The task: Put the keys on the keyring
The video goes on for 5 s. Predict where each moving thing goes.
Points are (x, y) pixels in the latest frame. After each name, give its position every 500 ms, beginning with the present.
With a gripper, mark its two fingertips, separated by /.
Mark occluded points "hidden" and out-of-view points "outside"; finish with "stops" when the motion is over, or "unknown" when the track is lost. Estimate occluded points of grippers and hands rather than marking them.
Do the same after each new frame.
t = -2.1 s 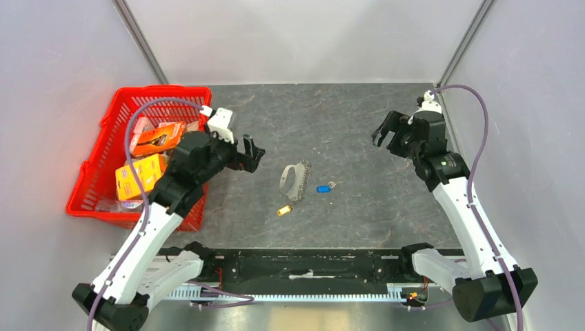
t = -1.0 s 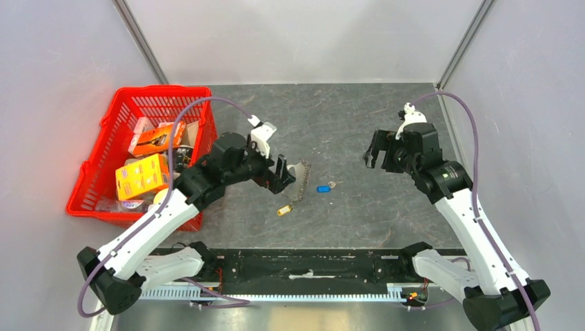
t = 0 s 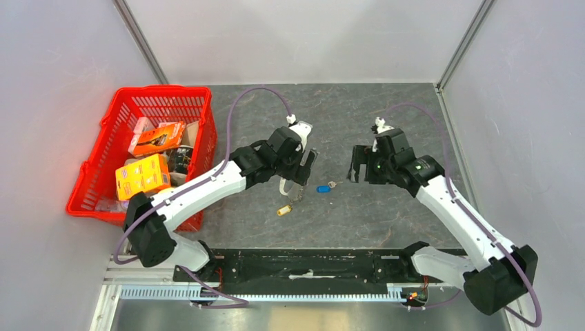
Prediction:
key with blue tag: (325, 188) (325, 188) (325, 188) (325, 188) (325, 188) (325, 188) (325, 188) (326, 189) (329, 188) (335, 187) (347, 193)
robot's left gripper: (286, 164)/(308, 174) (276, 178)/(297, 186) (261, 176)/(284, 183) (262, 176)/(285, 183) (262, 176)/(285, 183) (262, 176)/(285, 183) (263, 177)/(286, 183) (263, 176)/(286, 183) (263, 176)/(286, 183) (265, 178)/(288, 185) (279, 180)/(299, 187)
robot's right gripper: (349, 177)/(374, 178) (331, 191)/(353, 189) (325, 182)/(339, 181) (326, 184)/(335, 183) (325, 182)/(331, 181) (327, 183)/(332, 183) (329, 184)/(332, 183) (330, 184)/(331, 184) (333, 184)/(333, 184) (341, 178)/(341, 178) (352, 186)/(352, 186)

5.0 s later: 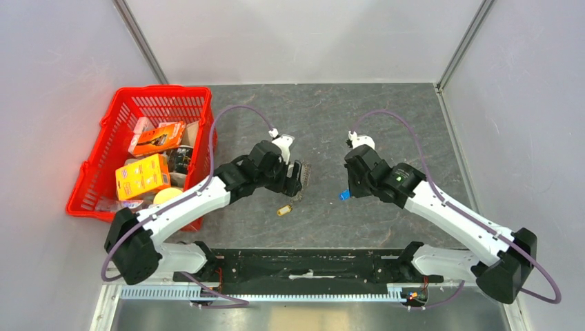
key with blue tag: (347, 194) (351, 203) (351, 206) stops
robot's left gripper: (281, 179)/(300, 187) (286, 189)/(297, 192) (290, 196)/(297, 198) (293, 198)/(297, 199) (294, 197)/(297, 198) (296, 198)/(296, 198) (287, 196)/(291, 196) (292, 194)/(297, 195) (297, 190)/(302, 191) (301, 167)/(311, 171) (297, 169)/(304, 173)
robot's right gripper: (352, 187)/(352, 187) (355, 196)/(355, 196) (355, 199)/(355, 199) stops

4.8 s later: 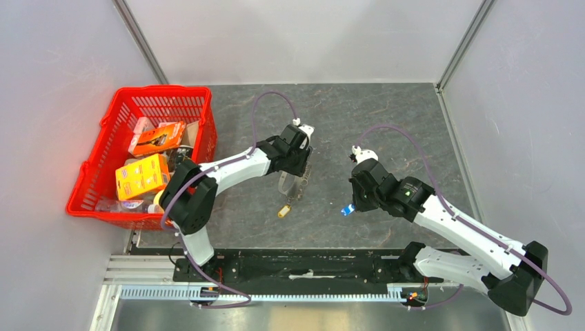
large metal keyring: (294, 183) (293, 182) (293, 181) (295, 179) (307, 173) (312, 178) (313, 187) (314, 196) stops
key with yellow tag: (284, 211) (284, 211) (284, 211) (287, 209) (279, 185) (284, 186) hidden hidden hidden hidden hidden
robot's left gripper: (295, 168)/(304, 171) (300, 174)/(307, 178) (302, 180)/(307, 183) (306, 180)/(307, 180) (309, 179)/(309, 179) (314, 182)/(314, 182) (311, 206)/(311, 206) (301, 193)/(308, 201) (285, 202)/(285, 202) (285, 203)/(285, 203) (294, 191)/(294, 191)

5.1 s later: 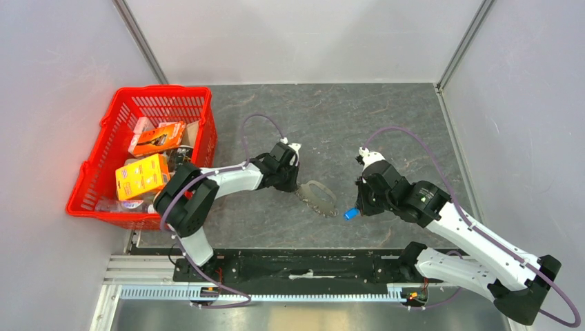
large metal keyring: (317, 198) (330, 198) (332, 193) (332, 193) (332, 193) (332, 193) (332, 193) (332, 193) (332, 193) (332, 193) (337, 190)
key with yellow tag: hidden (304, 182) (316, 176) (316, 176) (316, 176) (316, 176) (315, 177) (315, 177) (315, 177) (315, 177) hidden
robot's left gripper: (296, 189)/(296, 189) (314, 181)/(314, 181) (325, 164)/(325, 164) (307, 170)/(311, 171) (308, 175)/(317, 180) (312, 170)/(320, 176) (317, 168)/(322, 174) (321, 167)/(324, 172) (323, 169)/(326, 173) (322, 171)/(325, 174) (322, 176)/(323, 177)

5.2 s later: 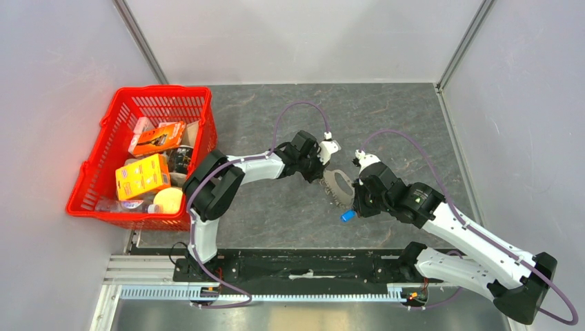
large metal keyring: (339, 188) (340, 190) (334, 197) (327, 208) (327, 221) (317, 230) (313, 234) (313, 235) (314, 236) (317, 234) (322, 232)
key with yellow tag: hidden (318, 180) (319, 193) hidden (322, 211) hidden hidden (309, 222) (310, 222) hidden hidden
robot's left gripper: (322, 176)/(322, 176) (323, 178)/(323, 178) (330, 186)/(330, 186) (327, 196)/(327, 196) (324, 205)/(324, 205) (318, 213)/(318, 213) (315, 220)/(315, 220) (316, 220)/(316, 220) (316, 221)/(316, 221) (318, 221)/(318, 221) (324, 218)/(324, 218)
robot's right gripper: (353, 208)/(353, 208) (354, 207)/(354, 207) (354, 199)/(354, 199) (353, 200)/(353, 200) (347, 206)/(347, 206) (350, 193)/(350, 193) (353, 203)/(353, 203) (348, 204)/(348, 204) (344, 199)/(351, 198) (348, 186)/(356, 182) (337, 210)/(341, 204)

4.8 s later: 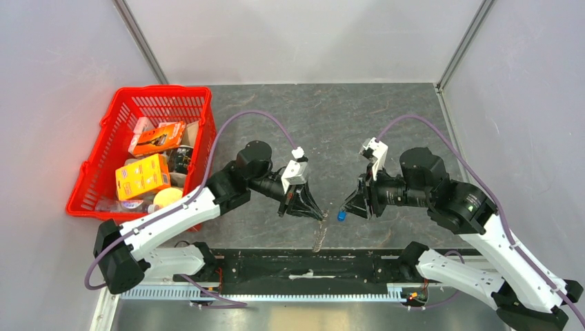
large metal keyring: (320, 233) (325, 230) (326, 230) (326, 229) (328, 228) (329, 228) (330, 225) (331, 223) (332, 222) (327, 226) (322, 231)
robot's left gripper: (323, 218)/(323, 218) (327, 215)/(327, 215) (329, 211)/(329, 211) (330, 211)/(330, 211) (330, 211)/(330, 211) (331, 210)/(331, 210) (334, 204)/(334, 205) (337, 202)/(336, 202) (336, 202)/(336, 202) (331, 208)/(331, 208) (325, 216)/(325, 216)
robot's right gripper: (340, 207)/(345, 201) (333, 212)/(336, 204) (330, 210)/(332, 205) (330, 210)/(331, 206) (332, 211)/(332, 210) (333, 210)/(333, 210) (339, 206)/(339, 206) (339, 201)/(339, 201) (338, 200)/(338, 200) (339, 211)/(343, 199) (344, 201)/(354, 191)

